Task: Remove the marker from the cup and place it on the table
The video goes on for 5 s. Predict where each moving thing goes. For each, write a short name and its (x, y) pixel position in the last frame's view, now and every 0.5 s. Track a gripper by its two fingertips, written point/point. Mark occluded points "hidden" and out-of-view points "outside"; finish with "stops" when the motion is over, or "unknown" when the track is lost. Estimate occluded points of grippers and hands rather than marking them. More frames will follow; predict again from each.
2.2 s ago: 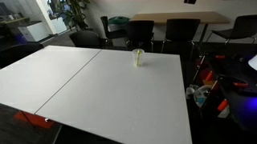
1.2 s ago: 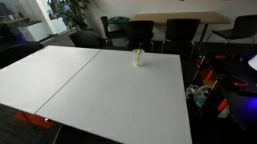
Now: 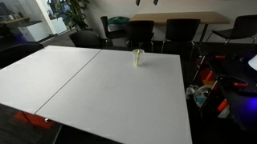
gripper: (153, 3)/(137, 4) (149, 7)/(133, 8) (150, 12)/(133, 11) (146, 23)/(130, 22) (141, 31)/(127, 28) (136, 38)/(124, 35) (136, 39)/(124, 35) (138, 44)/(126, 39) (141, 49)/(130, 45) (142, 51)/(132, 47) (141, 51)/(133, 48)

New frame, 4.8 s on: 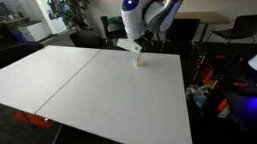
gripper: (142, 51)/(132, 48) (141, 50)/(134, 47) (140, 50)/(136, 48) (141, 50)/(137, 48) (142, 50)/(138, 49) (141, 50)/(136, 48) (139, 51)/(133, 50) (139, 54)/(134, 53) (140, 54)/(135, 53) stops

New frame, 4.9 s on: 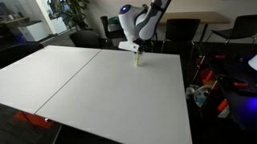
yellow marker: (138, 58) (138, 58) (136, 59) (140, 53) (144, 46) (141, 37) (132, 36) (122, 40) (115, 47) (110, 52) (109, 58)
gripper: (141, 54)/(136, 53) (140, 54)/(137, 53) (138, 53)/(136, 53) (140, 50)/(137, 49) (146, 41)/(143, 41) (144, 30)/(141, 30) (135, 30)/(132, 29) (124, 34)/(121, 34) (117, 42)/(114, 42) (112, 47)/(109, 46) (111, 53)/(108, 53)

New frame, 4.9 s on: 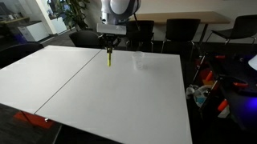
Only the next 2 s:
yellow marker: (109, 57) (110, 64) (111, 68) (112, 71) (112, 75)
gripper: (111, 52)/(108, 52) (112, 59)/(109, 59) (113, 62)/(109, 62) (116, 61)/(105, 62) (114, 62)/(101, 63)

